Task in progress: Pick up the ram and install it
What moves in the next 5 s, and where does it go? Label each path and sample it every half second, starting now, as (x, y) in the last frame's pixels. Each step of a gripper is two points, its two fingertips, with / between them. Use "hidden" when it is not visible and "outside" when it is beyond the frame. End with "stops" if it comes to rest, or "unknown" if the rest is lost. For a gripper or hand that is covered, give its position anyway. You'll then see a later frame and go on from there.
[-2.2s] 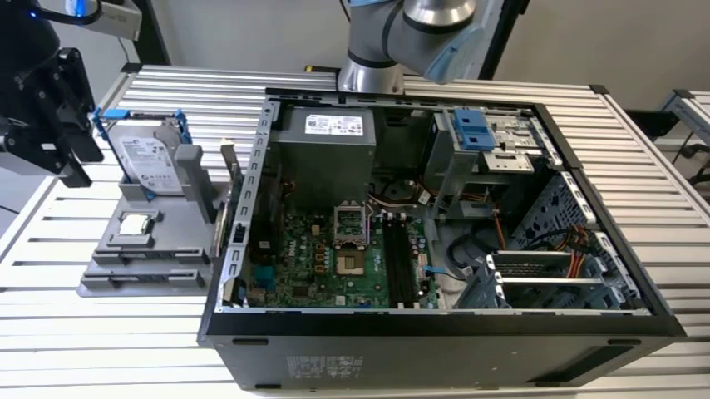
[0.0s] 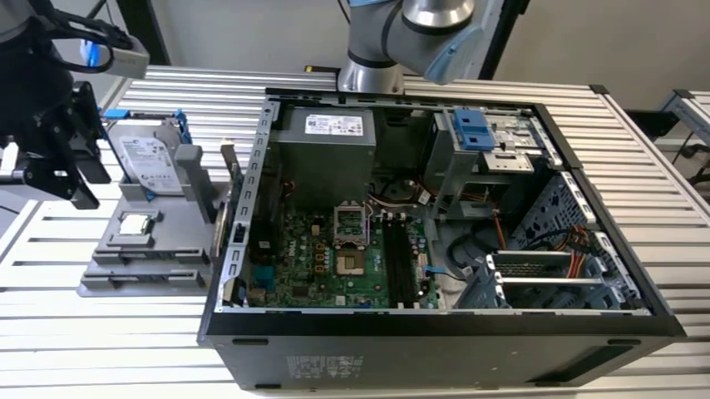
black robot gripper: (90, 207)/(103, 182) (93, 213)/(106, 187) (96, 219)/(108, 193) (99, 225)/(110, 199) (101, 231)/(112, 206) (103, 237)/(115, 211) (106, 241)/(117, 216) (108, 244)/(119, 218) (111, 246)/(121, 221) (113, 249)/(124, 224) (117, 253)/(126, 227)

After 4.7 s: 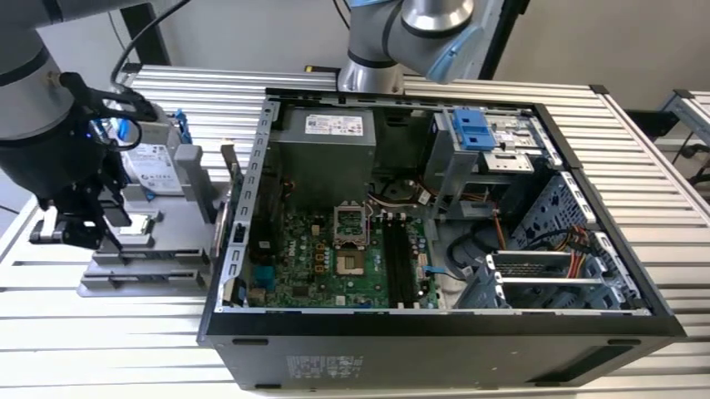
black robot gripper: (114, 250)/(125, 225) (118, 254)/(128, 229) (120, 258)/(130, 232) (122, 262)/(132, 235) (124, 267)/(134, 240) (126, 271)/(136, 245) (128, 276)/(138, 251) (130, 281)/(140, 256) (132, 284)/(142, 258) (133, 286)/(143, 261) (134, 289)/(144, 264)

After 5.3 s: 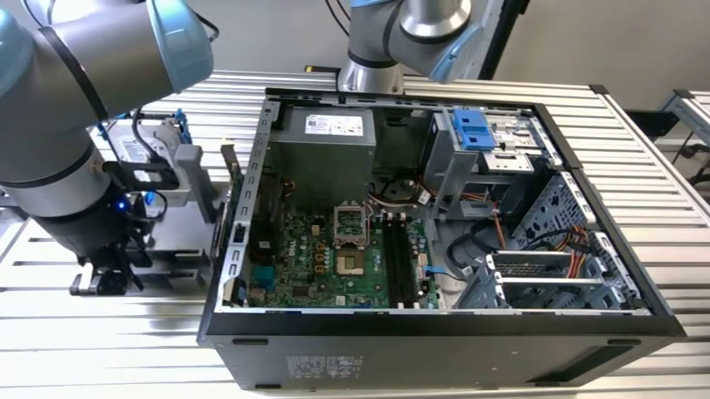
black robot gripper: (135, 290)/(145, 266) (136, 292)/(145, 266) (136, 292)/(145, 266) (138, 288)/(144, 270) (140, 282)/(143, 275) (141, 280)/(143, 276) (141, 280)/(143, 276) (141, 280)/(143, 276) (140, 279)/(142, 275) (137, 275)/(139, 271) (134, 271)/(136, 266)

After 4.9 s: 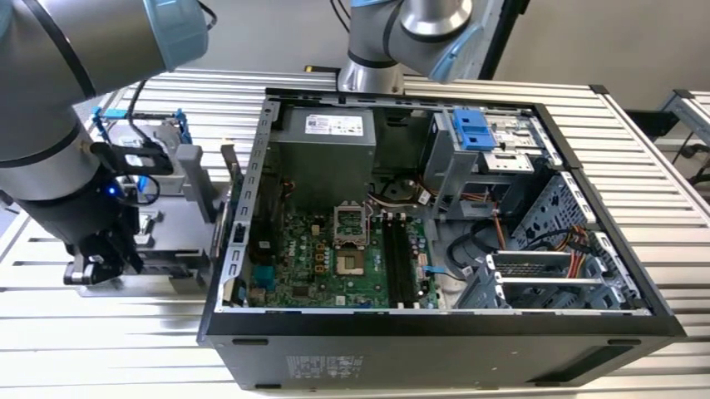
RAM stick: (136, 269) (133, 265) (130, 260) (127, 257) (124, 254) (121, 249) (117, 244) (113, 239) (109, 234) (104, 227) (100, 221)
black robot gripper: (134, 272)/(136, 267) (131, 267)/(133, 263) (128, 263)/(130, 258) (125, 259)/(127, 255) (122, 256)/(124, 251) (119, 252)/(121, 247) (115, 246)/(117, 242) (111, 241)/(113, 237) (106, 236)/(109, 232) (101, 230)/(104, 225) (96, 224)/(98, 219)

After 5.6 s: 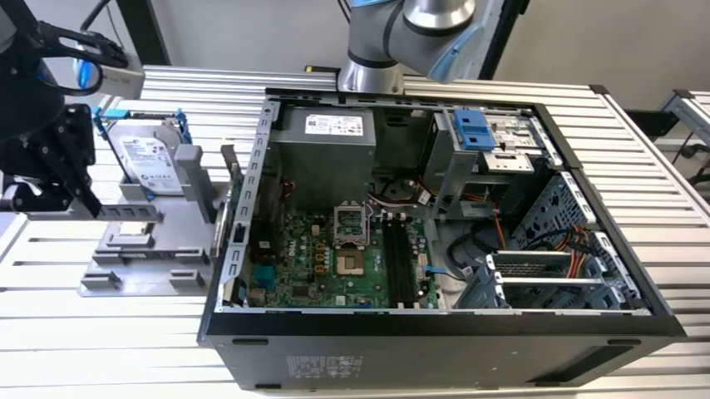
RAM stick: (94, 213) (88, 205) (82, 198) (75, 190) (69, 182) (67, 179) (72, 179) (85, 179) (99, 180) (114, 180) (130, 180)
black robot gripper: (90, 216)/(92, 212) (83, 208)/(85, 204) (77, 200)/(79, 196) (71, 192)/(73, 187) (65, 184)/(67, 180) (62, 181)/(65, 177) (67, 181)/(70, 177) (81, 182)/(83, 177) (96, 182)/(98, 177) (111, 182)/(113, 177) (126, 182)/(129, 177)

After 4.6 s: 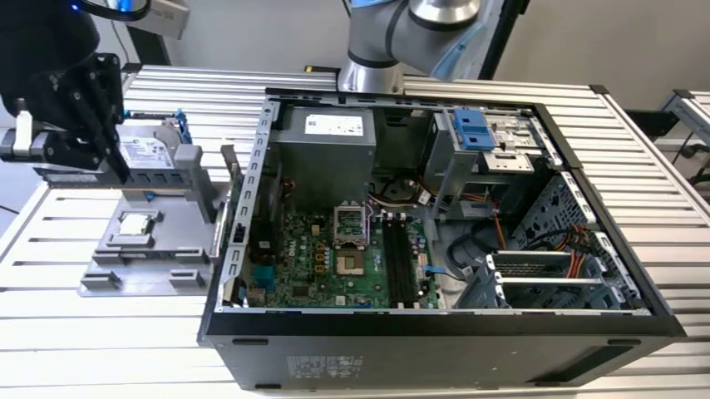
RAM stick: (117, 180) (133, 180) (148, 180) (162, 180) (176, 180) (191, 180) (206, 180) (219, 181) stops
black robot gripper: (114, 182)/(117, 177) (129, 182)/(132, 177) (144, 182)/(146, 177) (158, 182)/(160, 177) (173, 183)/(175, 177) (188, 183)/(189, 178) (202, 184)/(204, 178) (215, 184)/(216, 178) stops

